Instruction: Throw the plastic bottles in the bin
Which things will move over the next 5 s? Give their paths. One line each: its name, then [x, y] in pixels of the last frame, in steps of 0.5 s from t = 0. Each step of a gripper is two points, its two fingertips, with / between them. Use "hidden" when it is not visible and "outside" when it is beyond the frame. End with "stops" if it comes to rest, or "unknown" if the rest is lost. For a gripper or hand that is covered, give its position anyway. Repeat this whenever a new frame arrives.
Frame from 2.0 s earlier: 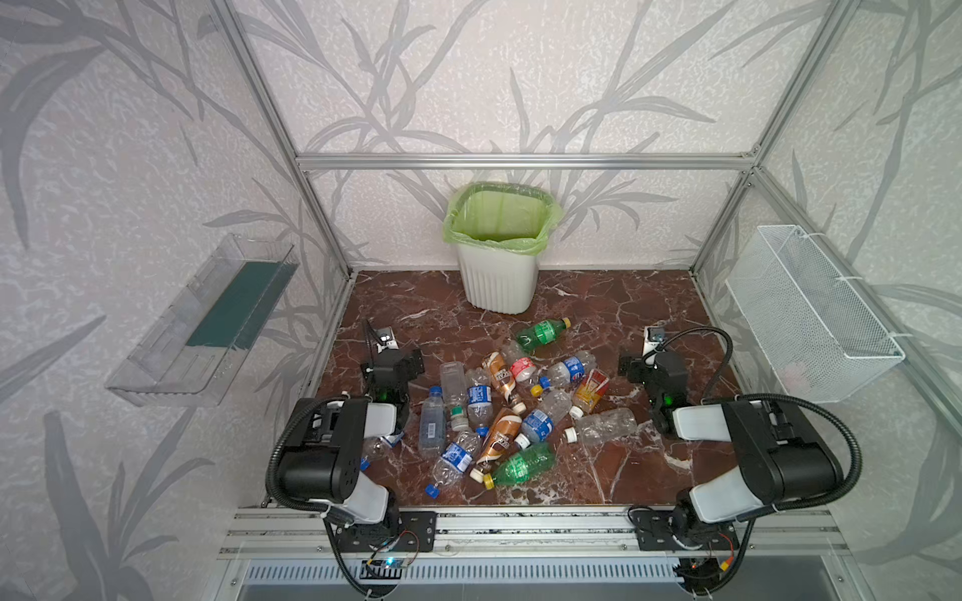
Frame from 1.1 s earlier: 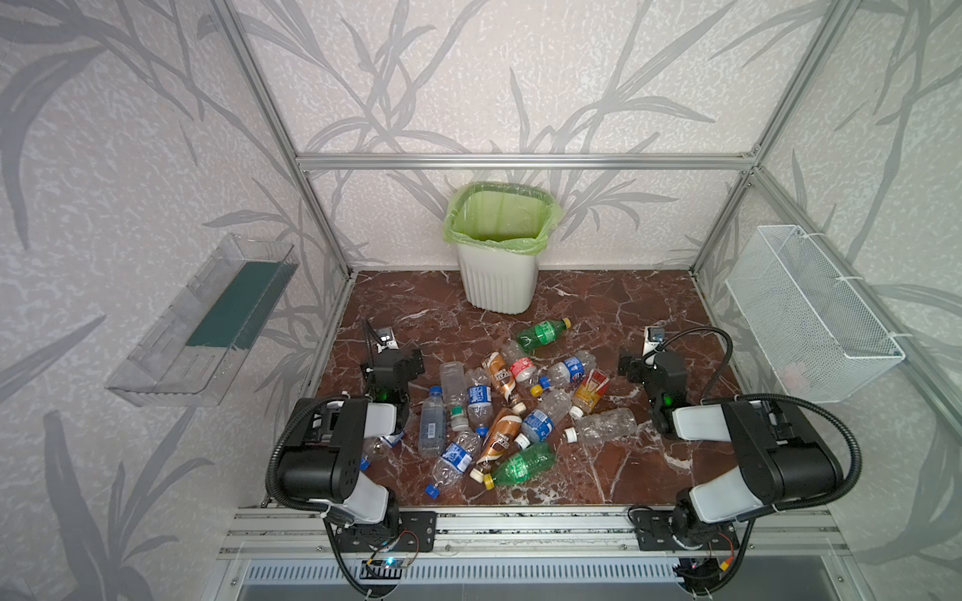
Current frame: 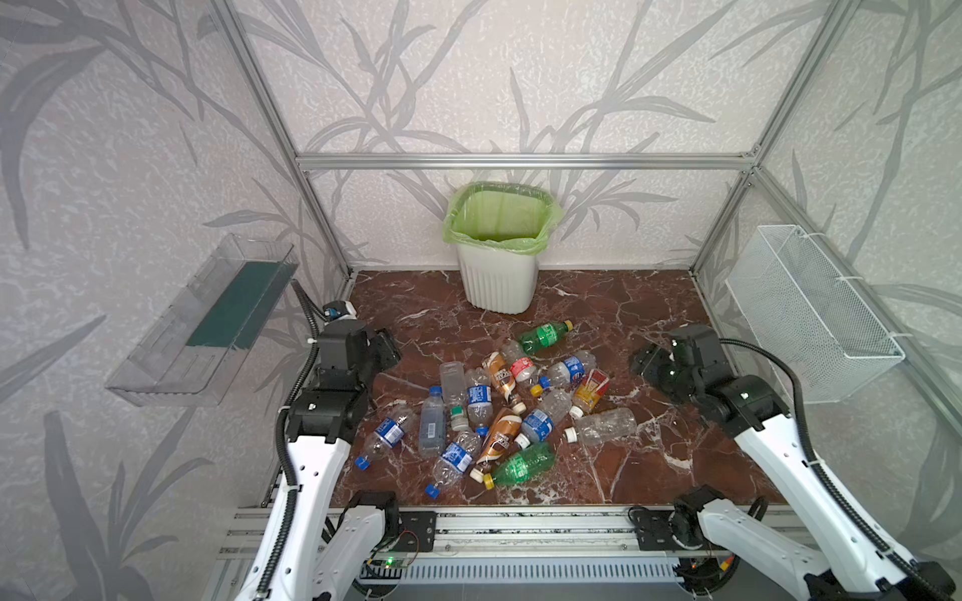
clear bottle with white cap: [604, 427] [604, 427] [604, 427] [605, 428] [609, 433] [615, 445] [617, 449] [619, 450] [609, 422] [566, 320] [525, 219]
robot's left gripper: [364, 344]/[391, 332] [391, 391]/[417, 380] [394, 391]/[421, 380] [396, 391]/[423, 380] [397, 392]/[424, 380] [399, 391]/[426, 380] [400, 390]/[427, 378] [400, 390]/[427, 379] [400, 390]/[427, 378] [400, 382]/[427, 370] [395, 367]/[422, 355]
robot's right gripper: [631, 356]/[656, 375] [606, 430]/[637, 456] [598, 412]/[628, 443] [593, 413]/[618, 438] [599, 421]/[619, 439] [608, 430]/[629, 443] [601, 434]/[627, 444] [603, 439]/[631, 448] [595, 426]/[616, 430] [546, 276]/[568, 278] [534, 202]/[566, 212]

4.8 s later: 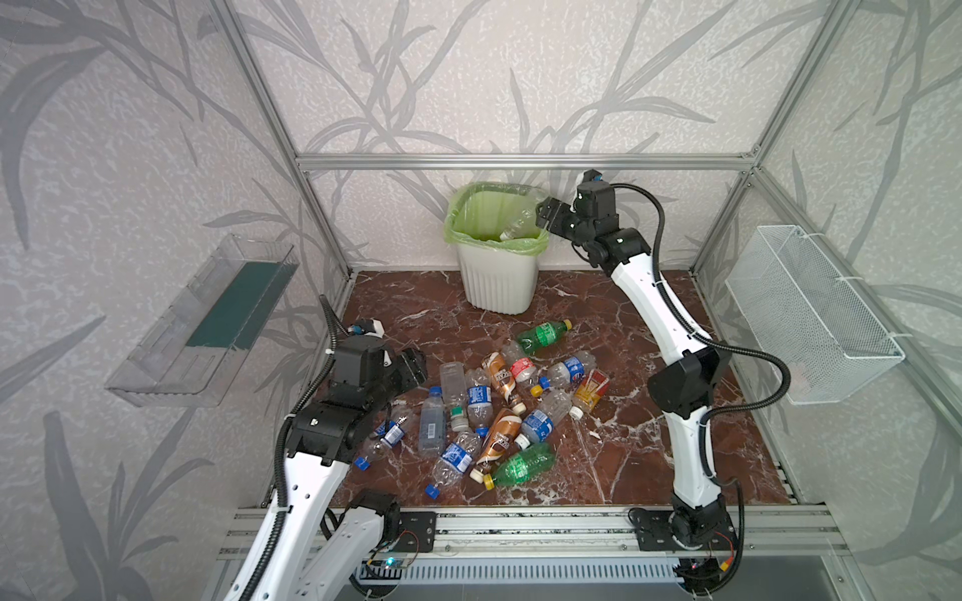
blue-label bottle with blue cap: [386, 434] [386, 434] [386, 434] [386, 434] [386, 434] [386, 434] [385, 425] [386, 405] [388, 383] [442, 219] [487, 248]
robot's left gripper: [397, 366]/[424, 354] [391, 379]/[418, 365] [385, 412]/[411, 391] [366, 435]/[395, 397] [391, 454]/[393, 411] [393, 455]/[383, 416] [393, 443]/[388, 415] [393, 411]/[400, 395] [392, 384]/[403, 373] [441, 250]/[457, 243] [453, 181]/[486, 165]
robot's right gripper: [535, 205]/[564, 217] [574, 215]/[606, 222] [563, 361]/[593, 366] [560, 381]/[589, 387] [560, 385]/[589, 390] [561, 386]/[590, 390] [561, 387]/[590, 390] [562, 388]/[590, 391] [563, 389]/[591, 392] [569, 391]/[598, 394] [582, 390]/[612, 394]

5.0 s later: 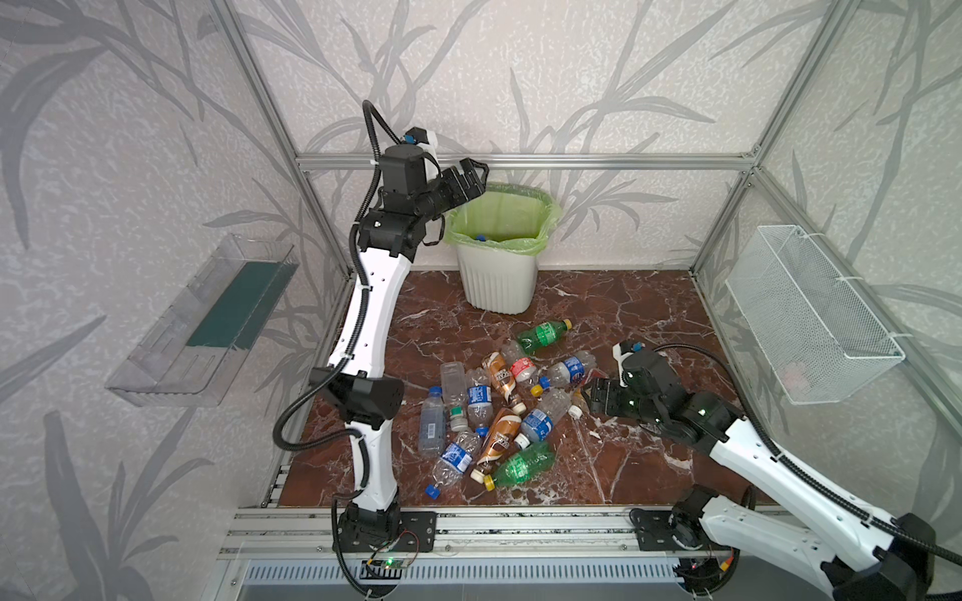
yellow and red label bottle: [589, 394] [589, 394] [589, 394] [589, 394] [591, 394] [596, 403] [599, 405] [559, 232] hidden hidden hidden
robot's left gripper: [453, 181]/[486, 165] [415, 277]/[451, 267] [412, 348]/[446, 335] [409, 362]/[443, 347] [406, 365]/[439, 350] [406, 367]/[439, 352] [406, 367]/[439, 351] [407, 365]/[440, 349] [402, 355]/[434, 337] [403, 386]/[434, 367] [409, 414]/[439, 394]
robot's right gripper: [582, 390]/[612, 394] [583, 393]/[613, 400] [585, 395]/[613, 409] [585, 387]/[612, 403] [579, 378]/[605, 391] [585, 388]/[604, 396] [592, 402]/[610, 409] [558, 232]/[577, 240] [553, 219]/[586, 233] [585, 360]/[615, 372] [568, 394]/[596, 404]

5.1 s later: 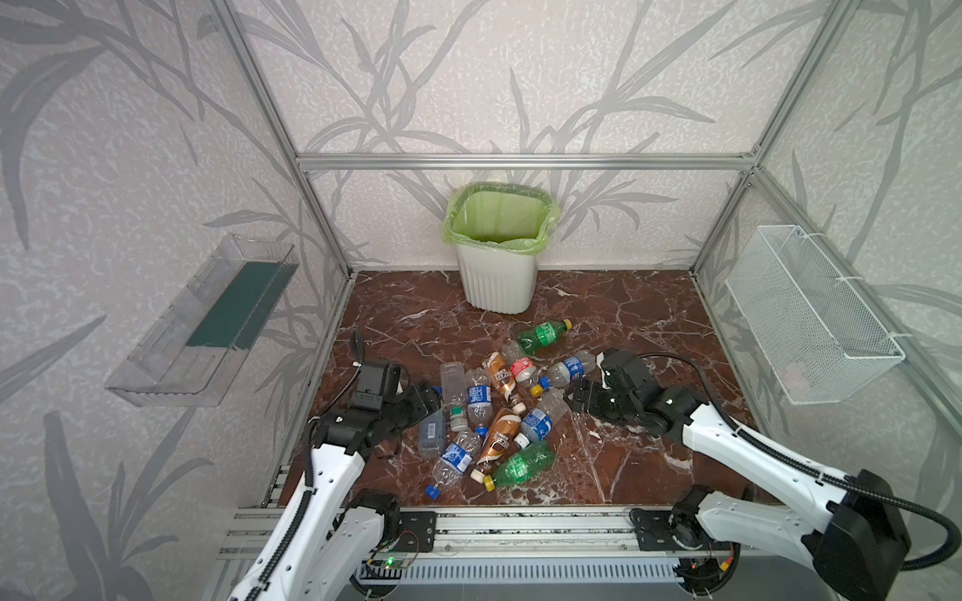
square clear bottle with blue cap: [433, 424] [433, 424] [433, 424] [431, 424] [428, 422] [424, 399] [469, 307] [505, 236] hidden hidden hidden
robot's left gripper: [410, 415]/[439, 395] [416, 426]/[446, 406] [418, 436]/[449, 417] [420, 441]/[446, 425] [421, 438]/[440, 426] [422, 414]/[440, 403] [449, 206]/[478, 190] [393, 267]/[432, 252] [414, 377]/[446, 360] [416, 396]/[446, 378] [416, 404]/[447, 386]
robot's right gripper: [564, 397]/[593, 407] [560, 399]/[588, 409] [561, 400]/[589, 410] [561, 401]/[590, 411] [562, 401]/[589, 411] [561, 402]/[589, 411] [566, 400]/[594, 409] [574, 394]/[602, 404] [573, 403]/[601, 416] [559, 420]/[587, 435] [543, 444]/[569, 468]

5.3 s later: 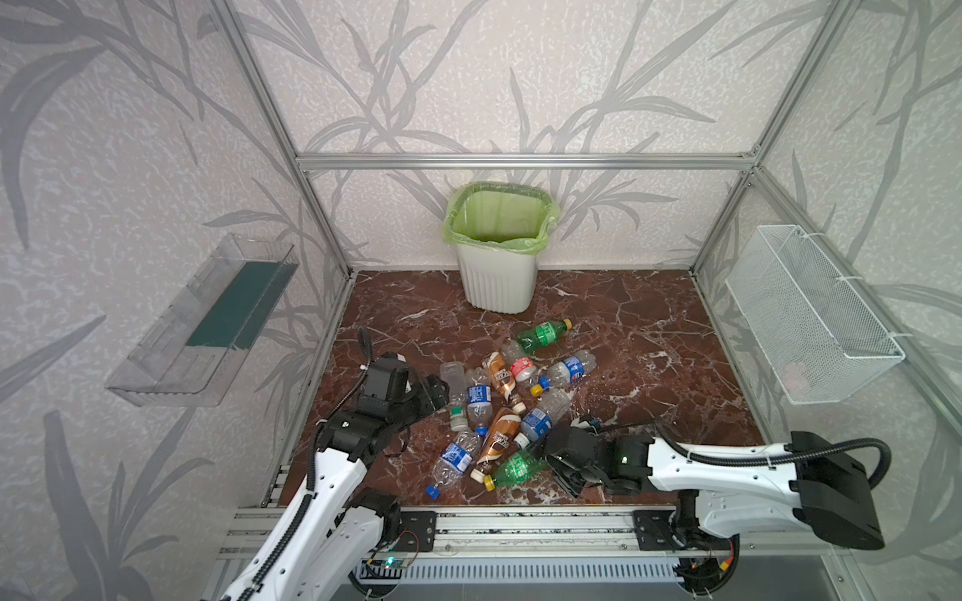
green bottle with yellow cap: [522, 466] [522, 466] [543, 463] [586, 457] [595, 455] [595, 452] [595, 450] [589, 419] [538, 244] hidden hidden
robot's left gripper: [417, 405]/[447, 386] [417, 407]/[447, 389] [417, 408]/[447, 390] [416, 409]/[446, 390] [415, 407]/[445, 389] [414, 408]/[444, 389] [414, 408]/[444, 389] [414, 407]/[444, 388] [414, 393]/[444, 373] [411, 385]/[441, 365] [413, 406]/[443, 386]
robot's right gripper: [529, 449]/[552, 475] [515, 453]/[533, 475] [535, 453]/[549, 473] [589, 438]/[608, 458] [579, 444]/[605, 450] [577, 445]/[605, 447] [581, 443]/[605, 443] [581, 425]/[603, 424] [532, 190]/[563, 198] [567, 232]/[600, 239] [580, 364]/[609, 372]

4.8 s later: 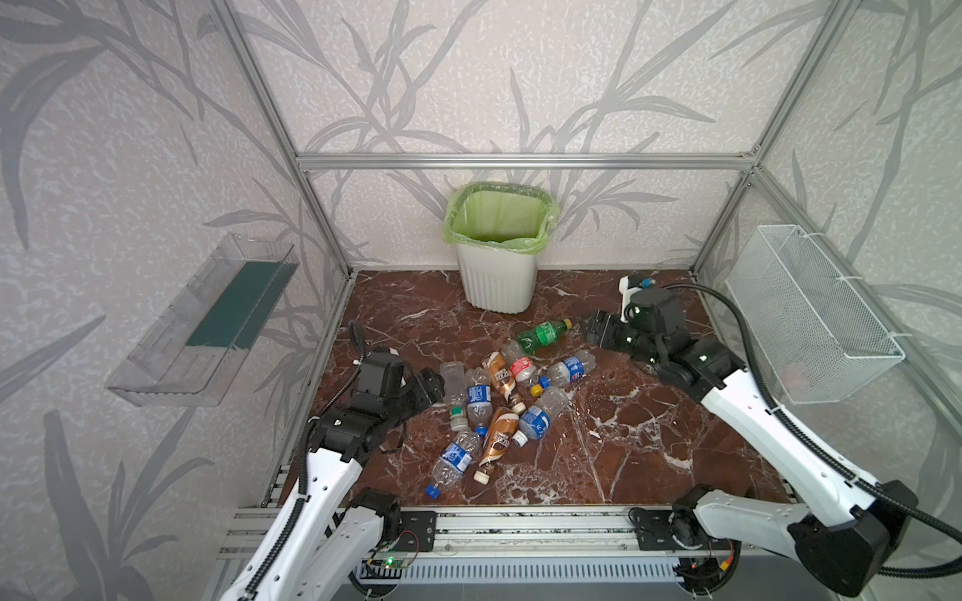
clear bottle with green label: [455, 395] [455, 395] [455, 395] [455, 395] [455, 395] [454, 396] [451, 398] [441, 402] [438, 407] [435, 410] [433, 416]
robot's left gripper: [411, 399]/[441, 379] [417, 413]/[446, 393] [424, 410]/[452, 392] [430, 394]/[459, 379] [434, 390]/[462, 376] [438, 394]/[465, 382] [436, 396]/[460, 386] [427, 399]/[451, 392] [423, 405]/[450, 397] [426, 406]/[447, 399] [421, 410]/[441, 404]
robot's right gripper: [580, 319]/[610, 326] [576, 383]/[603, 392] [562, 400]/[589, 407] stops

